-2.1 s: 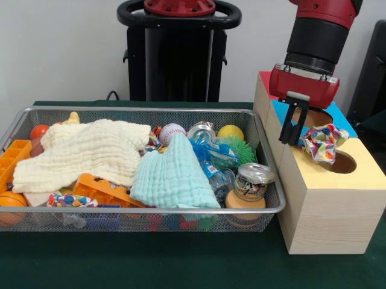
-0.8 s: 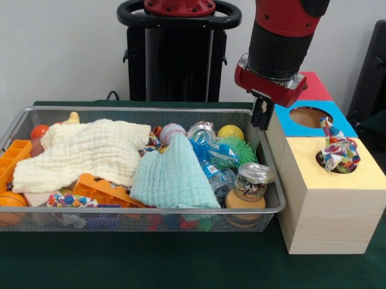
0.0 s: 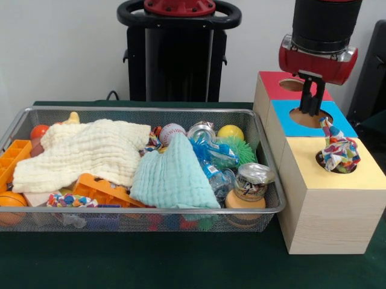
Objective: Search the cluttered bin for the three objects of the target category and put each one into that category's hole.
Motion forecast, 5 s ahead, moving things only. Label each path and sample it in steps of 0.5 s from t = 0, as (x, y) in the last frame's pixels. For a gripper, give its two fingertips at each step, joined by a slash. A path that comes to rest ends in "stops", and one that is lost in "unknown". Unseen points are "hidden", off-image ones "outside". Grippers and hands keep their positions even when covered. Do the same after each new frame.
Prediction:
crumpled multicolored paper ball: (340, 150) (340, 150) (342, 150) (349, 148) (349, 148) (349, 147) (350, 145) stops
gripper: (306, 114)/(306, 114) (309, 134)/(309, 134) (321, 147)/(321, 147) (339, 142)/(339, 142) (336, 142)/(336, 142) (337, 138)/(337, 138) (348, 104)/(348, 104) (351, 91)/(351, 91) (345, 95)/(345, 95) (333, 116)/(333, 116) (325, 130)/(325, 130)

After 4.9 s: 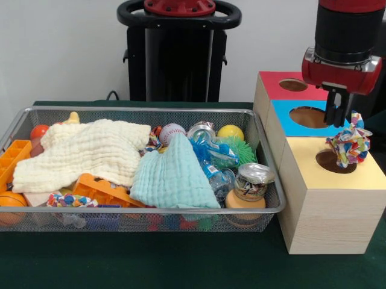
crumpled multicolored paper ball: (350, 143) (350, 143) (350, 143) (353, 141) (358, 139) (356, 140) (356, 140) (356, 140) (356, 141) (352, 144) (349, 146)
gripper: (329, 123)/(329, 123) (325, 131)/(325, 131) (326, 131)/(326, 131) (335, 123)/(335, 123) (356, 82)/(356, 82) (363, 77)/(363, 77) (364, 78)/(364, 78) (371, 99)/(371, 99) (366, 131)/(366, 131) (356, 144)/(356, 144) (354, 145)/(354, 145)

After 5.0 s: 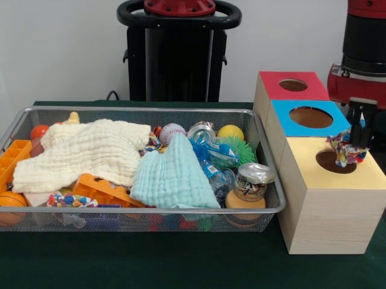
crumpled multicolored paper ball: (349, 146) (343, 149) (340, 150) stops
gripper: (354, 145)/(354, 145) (331, 161)/(331, 161) (269, 216)/(269, 216) (241, 237)/(241, 237) (264, 218)/(264, 218) (289, 125)/(289, 125) (310, 80)/(310, 80) (341, 93)/(341, 93) (378, 117)/(378, 117) (358, 120)/(358, 120) (344, 120)/(344, 120)

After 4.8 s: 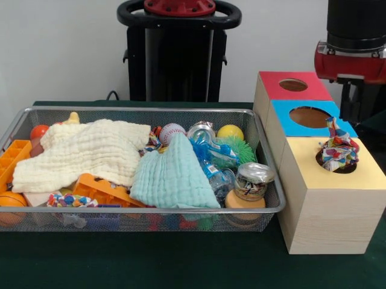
crumpled multicolored paper ball: (340, 150) (340, 150) (341, 150) (340, 150) (339, 150) (337, 150) (329, 149) (314, 150) (312, 150) (312, 151) (316, 143)
gripper: (345, 119)/(345, 119) (353, 130)/(353, 130) (364, 155)/(364, 155) (362, 156)/(362, 156) (361, 156)/(361, 156) (359, 156)/(359, 156) (349, 160)/(349, 160) (323, 169)/(323, 169) (325, 170)/(325, 170) (327, 168)/(327, 168) (327, 149)/(327, 149)

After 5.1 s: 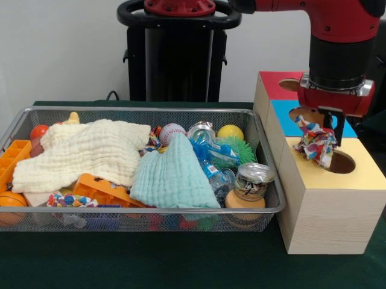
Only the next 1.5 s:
crumpled multicolored paper ball: (317, 143) (335, 155) stops
gripper: (326, 143)/(326, 143) (323, 119)/(323, 119) (318, 119)/(318, 119) (317, 120)/(317, 120)

